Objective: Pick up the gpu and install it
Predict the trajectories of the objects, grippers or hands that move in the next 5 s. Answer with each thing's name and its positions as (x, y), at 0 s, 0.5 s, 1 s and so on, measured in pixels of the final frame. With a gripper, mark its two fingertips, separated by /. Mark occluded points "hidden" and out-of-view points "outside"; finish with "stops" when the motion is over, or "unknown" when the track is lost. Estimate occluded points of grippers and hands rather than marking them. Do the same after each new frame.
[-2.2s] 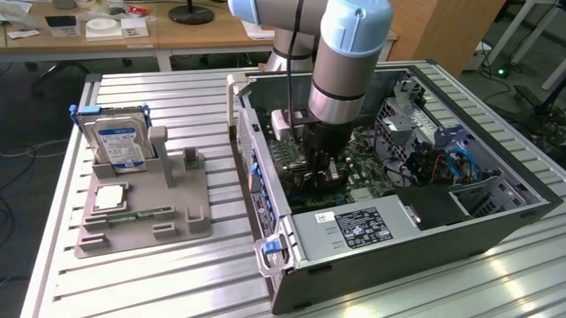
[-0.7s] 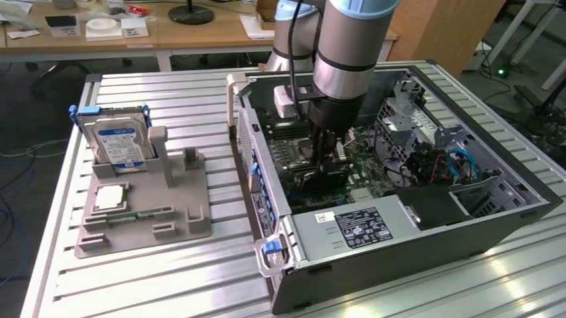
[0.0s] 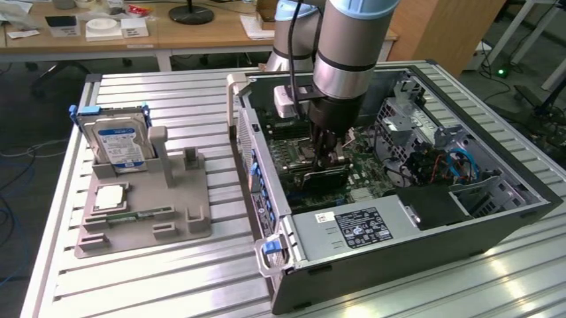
gripper: (317, 168)/(319, 171) (318, 169)/(318, 169) (318, 169)/(318, 169) (318, 169)/(318, 169) (318, 169)/(318, 169) (315, 170)/(315, 170) (313, 169)/(314, 169) (305, 170)/(305, 170) (296, 171)/(296, 171) (288, 170)/(288, 170) (286, 166)/(286, 166)

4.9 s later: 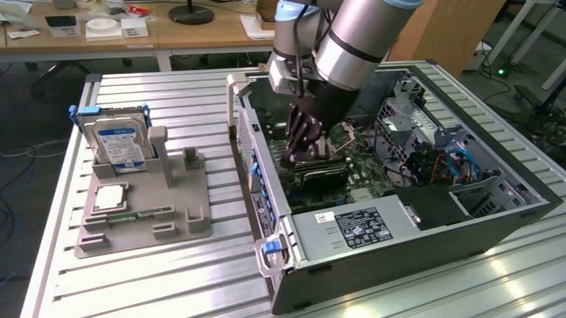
gripper: (287, 166)/(287, 167) (285, 165)/(285, 165) (282, 165)/(282, 166) (279, 165)/(279, 166) (276, 166)/(276, 166) (275, 169)/(275, 169) (280, 170)/(280, 170) (288, 169)/(288, 169) (295, 168)/(295, 169) stops

